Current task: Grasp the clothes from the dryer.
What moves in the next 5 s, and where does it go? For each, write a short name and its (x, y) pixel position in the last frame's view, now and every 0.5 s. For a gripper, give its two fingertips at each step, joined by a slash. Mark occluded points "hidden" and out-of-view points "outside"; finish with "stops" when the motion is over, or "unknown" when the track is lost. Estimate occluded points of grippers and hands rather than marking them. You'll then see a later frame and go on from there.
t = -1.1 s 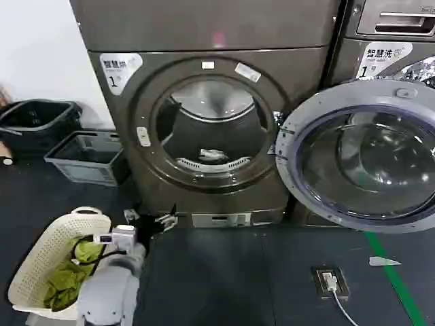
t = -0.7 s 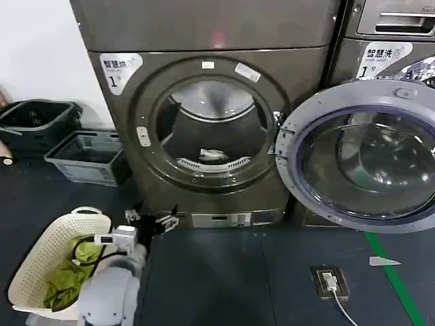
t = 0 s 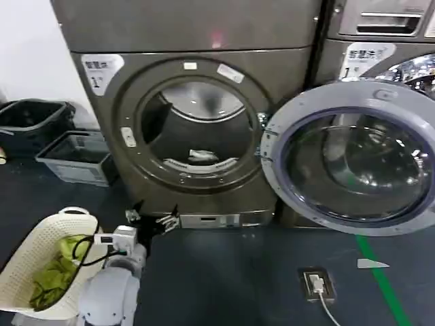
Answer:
gray and white cloth: (203, 156) (190, 156) (183, 157) (181, 159) (181, 163) (180, 170) (178, 181) (175, 192) (174, 203) (173, 213) (172, 217)

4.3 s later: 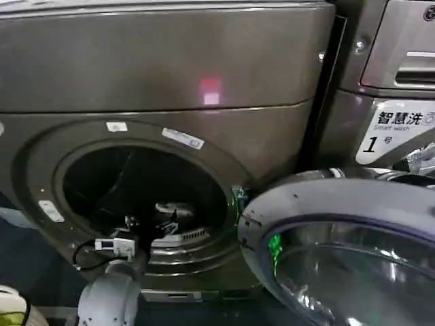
gray and white cloth: (174, 211) (172, 216) (171, 220) (170, 223) (170, 223) (170, 223) (170, 223) (170, 223) (170, 215) hidden hidden
robot's left gripper: (141, 207)/(168, 211) (140, 205)/(167, 210) (145, 202)/(168, 214) (163, 191)/(173, 213) (176, 194)/(173, 216) (175, 206)/(170, 227) (169, 215)/(164, 236) (165, 231)/(165, 231) (171, 228)/(171, 228) (178, 166)/(178, 166) (150, 151)/(150, 151)

